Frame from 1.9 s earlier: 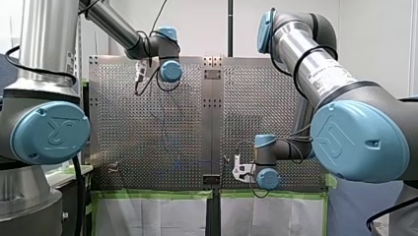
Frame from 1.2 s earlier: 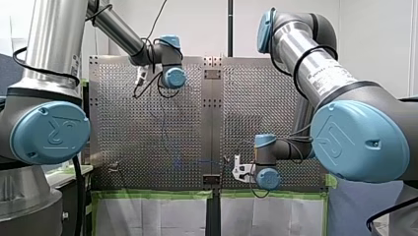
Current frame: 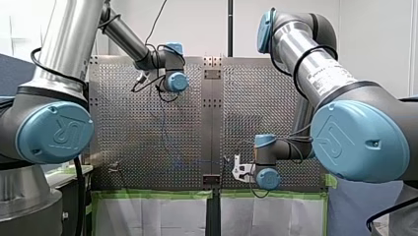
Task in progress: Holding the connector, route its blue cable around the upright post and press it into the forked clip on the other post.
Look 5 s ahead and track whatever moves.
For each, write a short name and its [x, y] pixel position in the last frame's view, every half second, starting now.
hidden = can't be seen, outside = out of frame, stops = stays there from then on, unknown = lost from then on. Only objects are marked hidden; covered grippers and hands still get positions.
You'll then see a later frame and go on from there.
robot's left gripper: [160, 85] [156, 83] [156, 81] [156, 85] [156, 84] [159, 98] [159, 103] [161, 114] [163, 124] [166, 135] [167, 145]

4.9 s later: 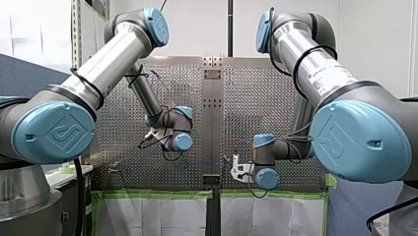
robot's left gripper: [167, 145] [169, 147] [173, 162] [176, 167] [179, 167] [182, 165] [191, 163] [200, 166] [208, 164] stops

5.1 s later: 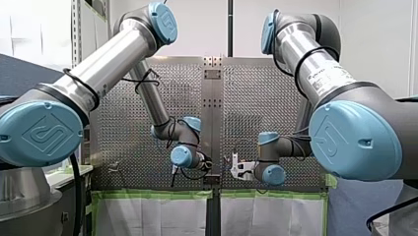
robot's left gripper: [209, 165] [206, 163] [201, 160] [197, 159] [197, 158] [199, 157] [199, 161] [198, 161] [201, 161] [206, 160] [213, 164]
robot's right gripper: [245, 166] [244, 167] [242, 166] [242, 167] [242, 167] [242, 167] [241, 167] [242, 167] [242, 167] [249, 167] [256, 164]

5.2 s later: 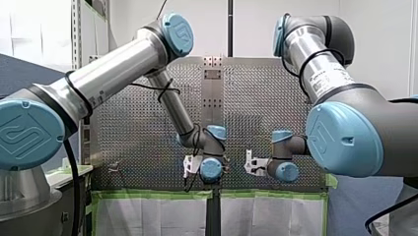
robot's right gripper: [258, 163] [260, 168] [263, 167] [264, 165] [265, 164] [264, 164] [265, 164] [264, 164] [265, 168] [267, 170] [268, 166]

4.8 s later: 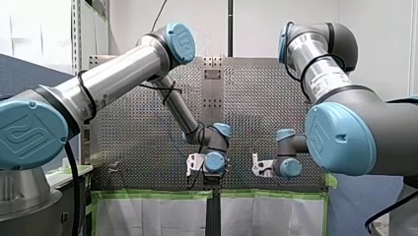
robot's right gripper: [267, 167] [266, 165] [265, 165] [265, 164] [265, 161] stops

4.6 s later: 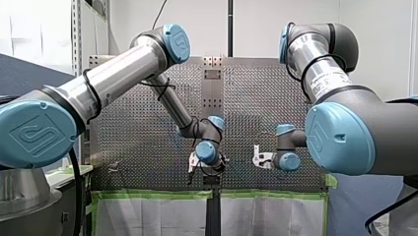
robot's left gripper: [221, 166] [223, 165] [226, 162] [227, 162] [228, 157] [236, 147] [238, 141] [229, 131] [213, 122] [205, 114] [195, 105]

